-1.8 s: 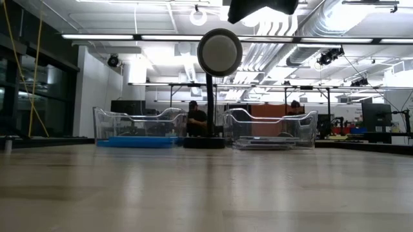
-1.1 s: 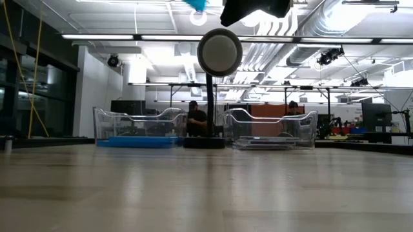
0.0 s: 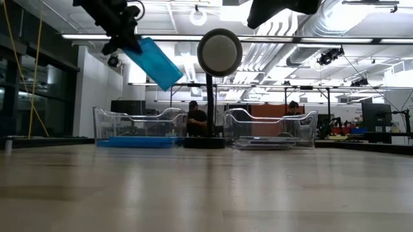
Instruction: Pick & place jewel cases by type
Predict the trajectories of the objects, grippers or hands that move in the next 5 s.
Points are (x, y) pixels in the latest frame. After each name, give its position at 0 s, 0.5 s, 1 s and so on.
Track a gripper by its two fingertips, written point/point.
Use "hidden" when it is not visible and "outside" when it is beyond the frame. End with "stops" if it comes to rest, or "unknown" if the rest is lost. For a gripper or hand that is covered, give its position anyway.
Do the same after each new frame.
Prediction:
blue translucent jewel case: (152, 63) (148, 82) (135, 103) (142, 112) (144, 120) (145, 121) (144, 120) (145, 124) (145, 133) (144, 137) (144, 137)
robot's left gripper: (140, 48)/(141, 47) (138, 64)/(139, 63) (124, 83)/(125, 82) (135, 94)/(136, 92) (133, 105)/(134, 102) (132, 106)/(135, 103) (131, 109)/(137, 98) (129, 112)/(138, 98) (129, 102)/(139, 89) (130, 86)/(138, 73) (137, 56)/(141, 41)
robot's right gripper: (251, 25)/(251, 25) (245, 29)/(245, 29) (242, 28)/(242, 28) (242, 28)/(242, 28) (241, 28)/(241, 28) (240, 31)/(240, 31) stops

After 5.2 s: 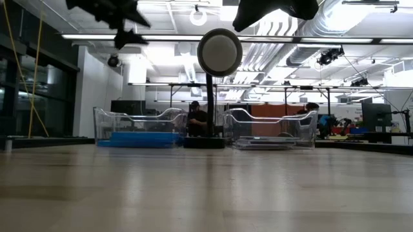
robot's left gripper: (146, 42)/(148, 26) outside outside outside outside outside outside outside outside outside outside
robot's right gripper: (236, 29)/(236, 29) (237, 29)/(237, 29) (237, 29)/(237, 29) (226, 12)/(226, 12) outside outside outside outside (305, 6)/(305, 6) (323, 2)/(323, 2) (332, 8)/(332, 8)

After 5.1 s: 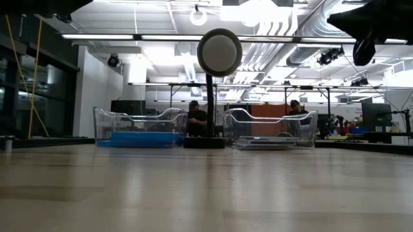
robot's left gripper: outside (101, 3)/(101, 3) (103, 12)/(103, 12) (107, 28)/(107, 28) (108, 33)/(108, 33) (108, 39)/(108, 39) (110, 57)/(110, 57) (109, 56)/(109, 56) (98, 51)/(98, 51) stops
robot's right gripper: (330, 14)/(330, 14) (325, 26)/(325, 26) (321, 35)/(321, 35) (320, 46)/(320, 46) (319, 45)/(319, 45) (320, 43)/(320, 43) (322, 61)/(322, 61) (321, 74)/(321, 74) stops

